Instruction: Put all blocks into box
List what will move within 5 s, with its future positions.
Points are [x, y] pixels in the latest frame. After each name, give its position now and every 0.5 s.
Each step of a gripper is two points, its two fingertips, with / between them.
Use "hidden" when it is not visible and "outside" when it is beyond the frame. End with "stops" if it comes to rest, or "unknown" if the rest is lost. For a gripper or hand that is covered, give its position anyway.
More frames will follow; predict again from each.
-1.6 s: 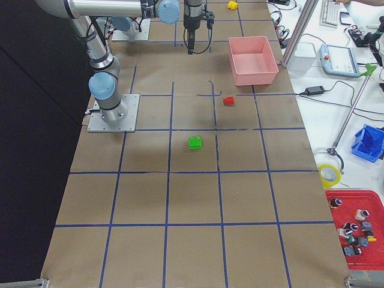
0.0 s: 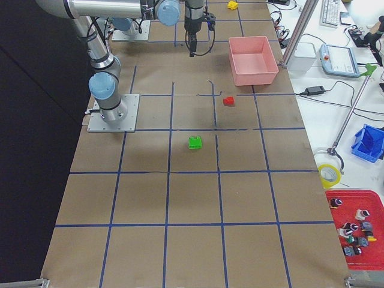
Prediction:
green block: [195, 143] [195, 143] [195, 143] [195, 143] [195, 143] [195, 143] [195, 143] [195, 143] [202, 135] [221, 112] [237, 92]
blue block: hidden hidden hidden [195, 8] [195, 8] [195, 8] [195, 8] [195, 9] [196, 8] [198, 3] [200, 1]
left gripper: [192, 56]/[193, 52] [194, 81]/[195, 75] [197, 105]/[197, 99] [199, 129]/[198, 122] [201, 143]/[199, 136] [200, 149]/[198, 141] [197, 149]/[196, 141] [195, 149]/[195, 141] [202, 140]/[202, 133] [222, 117]/[220, 110] [240, 95]/[236, 89]

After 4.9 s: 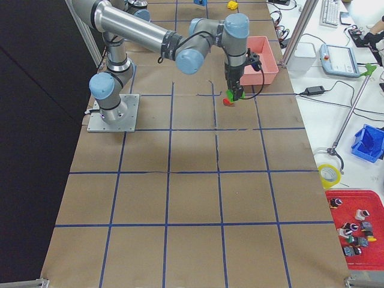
green block: [235, 95] [242, 87] [248, 78] [255, 70] stops
red block: [229, 101] [229, 101] [229, 101] [229, 101] [229, 101] [229, 101] [229, 101] [229, 101] [229, 101] [231, 99] [235, 94]
blue block: [200, 1] hidden hidden hidden hidden hidden [247, 38] [247, 51] [247, 53] stops
left gripper: [237, 100]/[233, 93] [247, 84]/[243, 79] [258, 69]/[253, 64] [268, 54]/[263, 50] [263, 68]/[259, 64] [256, 87]/[252, 82] [249, 99]/[245, 93] [240, 102]/[237, 96] [232, 104]/[230, 98] [232, 102]/[230, 96] [235, 98]/[234, 92]
right gripper: [199, 1]/[201, 0] outside outside outside outside outside [252, 38]/[253, 33] [254, 45]/[254, 39] [257, 32]/[256, 27] outside outside

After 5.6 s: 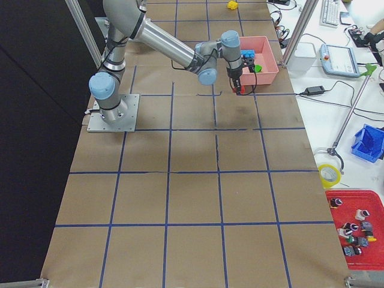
red block: [239, 89] [245, 79] [250, 68] [254, 60] [247, 62] [241, 63] stops
yellow block: [232, 5] [232, 5] [232, 5] [232, 5] [232, 4] [232, 3] hidden hidden hidden [250, 18] [250, 36]
left gripper: [239, 94]/[238, 88] [247, 78]/[245, 73] [254, 63]/[252, 59] [260, 52]/[257, 48] [258, 54]/[255, 50] [252, 55]/[249, 51] [220, 52]/[220, 48] [190, 49]/[192, 45] [188, 51]/[189, 46] stops
right gripper: outside outside outside [230, 6]/[234, 3] [230, 5]/[234, 3] [230, 4]/[234, 2] outside outside outside [251, 21]/[251, 16] [253, 39]/[252, 33]

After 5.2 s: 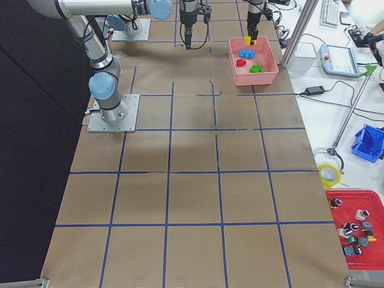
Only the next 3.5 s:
yellow block: [250, 41] [249, 49] [248, 57] [248, 60] stops
right gripper: [253, 44]/[252, 38] [247, 31]/[247, 26] [241, 18]/[242, 13] outside outside outside outside outside

